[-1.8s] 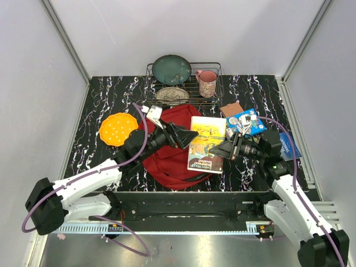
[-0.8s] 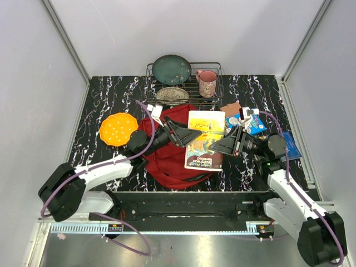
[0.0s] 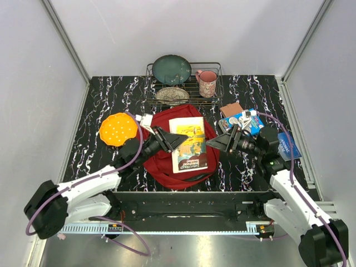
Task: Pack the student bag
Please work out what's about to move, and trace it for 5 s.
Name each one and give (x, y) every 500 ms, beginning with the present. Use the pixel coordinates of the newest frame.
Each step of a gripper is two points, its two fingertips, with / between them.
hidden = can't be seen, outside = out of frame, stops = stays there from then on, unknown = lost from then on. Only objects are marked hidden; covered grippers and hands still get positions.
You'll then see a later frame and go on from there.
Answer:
yellow illustrated paperback book: (189, 145) (175, 135) (175, 134) (172, 137) (172, 139) (170, 143) (171, 144) (174, 144) (229, 139) (255, 143) (250, 147)
left gripper: (188, 136)/(186, 139) (174, 127)/(171, 131) (173, 127)/(171, 131) (171, 130)/(169, 134) (172, 133)/(170, 137) (172, 134)/(169, 138) (170, 135)/(168, 138) (172, 136)/(169, 140) (184, 147)/(174, 161) (204, 169)/(195, 186) (204, 171)/(200, 179)
right gripper: (206, 143)/(209, 146) (204, 151)/(208, 158) (185, 151)/(189, 159) (179, 147)/(182, 151) (179, 149)/(182, 152) (178, 153)/(181, 156) (178, 154)/(181, 157) (181, 155)/(184, 158) (228, 152)/(231, 156) (252, 157)/(255, 161) (246, 159)/(249, 163)

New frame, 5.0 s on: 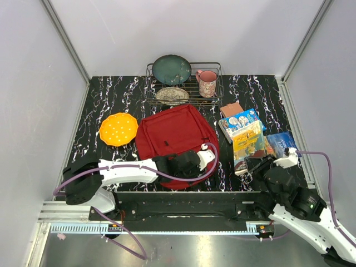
yellow illustrated paperback book: (249, 147) (245, 150) (223, 155) (201, 164) (197, 162) (193, 157) (192, 152) hidden hidden (178, 142) (179, 145)
left gripper: (204, 171)/(200, 178) (202, 163)/(200, 167) (185, 128)/(186, 131) (165, 118)/(167, 121) (175, 128)/(176, 131) (185, 135)/(185, 139) (189, 137)/(189, 141) (189, 139)/(188, 143) (188, 142)/(187, 145) (186, 144)/(185, 148) (184, 142)/(182, 149)
right gripper: (246, 159)/(249, 164) (243, 162)/(246, 166) (228, 168)/(231, 172) (207, 173)/(211, 176) (200, 168)/(203, 171) (195, 161)/(198, 164) (189, 152)/(192, 156) (183, 147)/(185, 152) (182, 148)/(184, 153) (186, 146)/(185, 154) (211, 138)/(200, 156)

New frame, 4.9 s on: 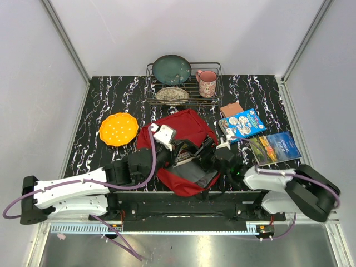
bright blue book with white bubbles: (243, 126) (243, 126) (243, 126) (243, 126) (243, 126) (242, 126) (241, 127) (241, 127) (241, 131) (241, 134) (243, 133)
left gripper: (184, 142)/(182, 146) (187, 142)/(181, 158) (198, 130)/(187, 151) (220, 111)/(215, 128) (230, 104)/(230, 120) (229, 107)/(229, 123) (226, 112)/(226, 125) (223, 117)/(224, 127) (224, 124)/(225, 132) (228, 130)/(228, 136) (231, 131)/(229, 134)
right gripper: (207, 136)/(194, 155) (227, 145)/(226, 159) (246, 134)/(240, 147) (246, 126)/(247, 138) (243, 124)/(251, 134) (242, 125)/(250, 135) (241, 128)/(247, 138) (240, 131)/(245, 141) (238, 137)/(243, 146) (235, 140)/(243, 151) (234, 138)/(243, 150)

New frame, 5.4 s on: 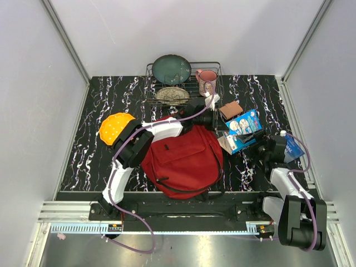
bright blue book with white bubbles: (243, 131) (244, 130) (242, 125) (232, 126) (220, 130) (209, 137) (191, 138) (179, 133) (175, 131) (171, 131) (167, 131)
left gripper: (230, 129)/(228, 132) (229, 129)/(228, 132) (227, 125)/(225, 128) (220, 124)/(218, 127) (215, 126)/(213, 129) (210, 128)/(208, 131) (188, 128)/(186, 132) (172, 124)/(170, 128) (167, 122)/(165, 127) (163, 122)/(161, 126) (159, 123)/(157, 128)
right gripper: (236, 136)/(244, 147) (236, 133)/(244, 144) (237, 131)/(241, 138) (230, 133)/(234, 138) (222, 139)/(225, 142) (215, 144)/(218, 147) (214, 140)/(217, 144) (206, 146)/(210, 150) (195, 149)/(199, 154) (187, 149)/(191, 154) (183, 150)/(187, 154)

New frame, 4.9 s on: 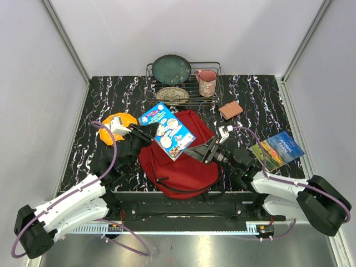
bright blue book with white bubbles: (167, 131) (166, 132) (166, 133) (176, 133) (218, 129) (240, 139) (248, 143) (251, 145) (248, 150) (241, 155) (215, 161)
left gripper: (159, 123)/(157, 127) (159, 124)/(157, 129) (158, 125)/(157, 130) (164, 131)/(161, 137) (186, 150)/(176, 166) (201, 164)/(190, 181) (211, 174)/(203, 187) (215, 179)/(211, 185) (202, 158)/(201, 162) (182, 126)/(184, 130) (176, 121)/(178, 125)
right gripper: (184, 150)/(188, 155) (179, 148)/(183, 152) (174, 146)/(178, 150) (181, 145)/(185, 148) (218, 143)/(221, 147) (238, 151)/(240, 156) (245, 155)/(248, 160) (248, 158)/(250, 162) (246, 162)/(249, 166) (242, 166)/(244, 171) (220, 170)/(224, 174)

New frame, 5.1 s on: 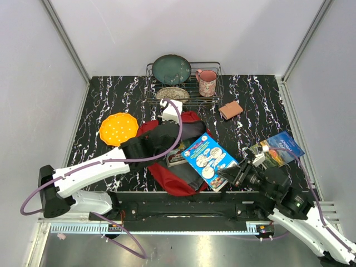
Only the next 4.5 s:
bright blue book with white bubbles: (211, 161) (198, 166) (197, 159) (196, 153) (189, 146) (180, 140) (177, 140) (177, 142) stops
left gripper: (175, 121)/(177, 124) (177, 123)/(179, 126) (180, 127)/(182, 131) (184, 131)/(185, 135) (192, 134)/(192, 138) (187, 133)/(187, 137) (182, 131)/(183, 135) stops
right gripper: (217, 171)/(221, 174) (205, 173)/(208, 176) (202, 165)/(205, 168) (199, 156)/(203, 160) (193, 150)/(196, 155) (183, 143)/(186, 148) (184, 141)/(183, 148) (190, 139)/(183, 151) (197, 138)/(184, 154) (205, 141)/(185, 154)

